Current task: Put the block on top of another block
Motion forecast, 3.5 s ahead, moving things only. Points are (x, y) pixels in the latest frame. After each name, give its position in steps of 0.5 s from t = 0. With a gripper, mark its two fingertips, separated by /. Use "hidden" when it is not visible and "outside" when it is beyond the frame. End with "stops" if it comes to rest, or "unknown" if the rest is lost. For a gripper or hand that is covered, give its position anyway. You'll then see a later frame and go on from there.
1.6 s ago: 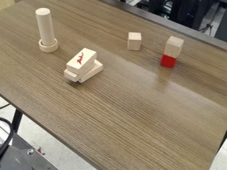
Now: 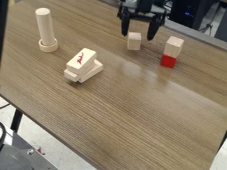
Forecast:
plain wooden cube: (134, 41) (136, 41) (136, 41) (139, 36) (162, 21) (181, 20) (177, 26) (175, 32)
black robot gripper: (124, 35)/(149, 39) (126, 39)/(150, 43) (127, 41)/(148, 44) (130, 34)/(147, 36) (152, 20)/(171, 22) (171, 20)/(191, 24) (167, 23)/(187, 28) (165, 28)/(184, 33)

